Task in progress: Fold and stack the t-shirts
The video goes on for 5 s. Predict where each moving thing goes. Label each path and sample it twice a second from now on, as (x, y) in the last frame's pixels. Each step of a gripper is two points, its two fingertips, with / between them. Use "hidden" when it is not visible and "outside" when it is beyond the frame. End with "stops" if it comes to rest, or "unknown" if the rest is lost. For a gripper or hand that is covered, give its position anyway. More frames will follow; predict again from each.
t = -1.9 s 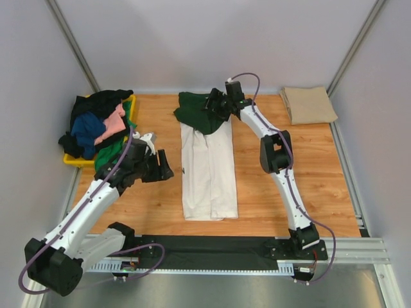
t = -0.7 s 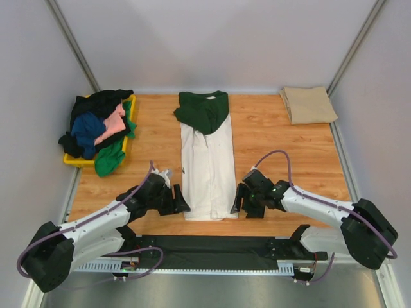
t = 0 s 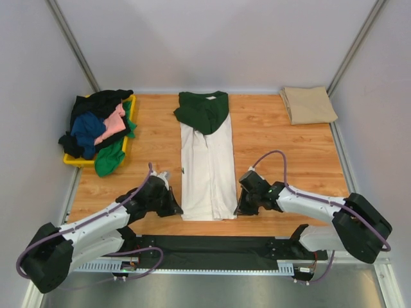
white and green printed t-shirt: (207, 156) (206, 145) (204, 136) (204, 134) (204, 133) (204, 133) (204, 133) (203, 133) (203, 141) (203, 163) (202, 165)
robot's left gripper: (182, 211)/(182, 211) (178, 185)/(178, 185) (177, 149)/(177, 149) (180, 140)/(180, 140) (167, 117)/(180, 109) (170, 153)/(184, 147) (172, 170)/(184, 163) (179, 165)/(181, 164) (181, 175)/(181, 175) (175, 190)/(175, 190) (174, 164)/(174, 164)
robot's right gripper: (235, 213)/(235, 213) (237, 188)/(237, 188) (235, 150)/(235, 150) (232, 144)/(232, 144) (235, 110)/(248, 115) (222, 165)/(236, 168) (221, 168)/(230, 170) (222, 170)/(223, 170) (230, 177)/(230, 177) (236, 190)/(236, 190) (236, 166)/(236, 166)

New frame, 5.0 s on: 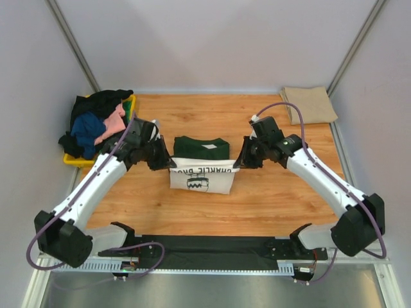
white and green printed t-shirt: (202, 165) (200, 163) (196, 149) (196, 149) (196, 155) (197, 156) (198, 156) (200, 155) (202, 155) (204, 155) (206, 158)
robot's left gripper: (174, 165)/(174, 165) (175, 149)/(175, 149) (168, 132)/(181, 121) (149, 131)/(166, 122) (178, 163)/(192, 156) (173, 161)/(187, 153) (182, 132)/(197, 126) (179, 136)/(193, 129) (163, 126)/(180, 121) (173, 188)/(188, 183) (183, 165)/(197, 160)
robot's right gripper: (236, 166)/(236, 166) (232, 152)/(232, 152) (230, 126)/(244, 132) (213, 141)/(226, 145) (202, 164)/(210, 168) (211, 163)/(221, 168) (208, 137)/(217, 140) (219, 145)/(225, 149) (222, 138)/(233, 142) (224, 131)/(233, 133) (230, 162)/(232, 163)

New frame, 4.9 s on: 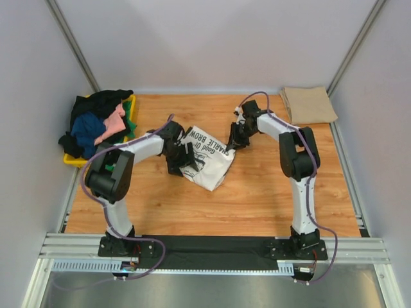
white and green printed t-shirt: (205, 158) (208, 158) (209, 158) (209, 158) (205, 167) (203, 175) (238, 148) (279, 113) (295, 103) (300, 101) (303, 101)
robot's left gripper: (182, 175)/(197, 170) (192, 117)/(209, 118) (158, 128)/(179, 130) (168, 185)/(185, 182) (170, 178)/(186, 175) (166, 176)/(183, 174) (144, 175)/(164, 177) (137, 178)/(157, 180) stops
robot's right gripper: (227, 151)/(230, 152) (212, 209)/(229, 208) (225, 125)/(244, 127) (217, 128)/(232, 130) (209, 145)/(221, 145) (206, 163)/(206, 163) (247, 134)/(247, 134) (291, 90)/(291, 90) (305, 86)/(306, 86) (315, 83)/(315, 83) (316, 86)/(332, 83)

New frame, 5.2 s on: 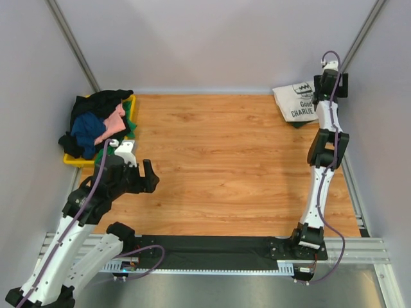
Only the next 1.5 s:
robot's right gripper: (328, 91)/(347, 91) (331, 67)/(354, 77) (240, 163)/(261, 165) (229, 188)/(249, 189)

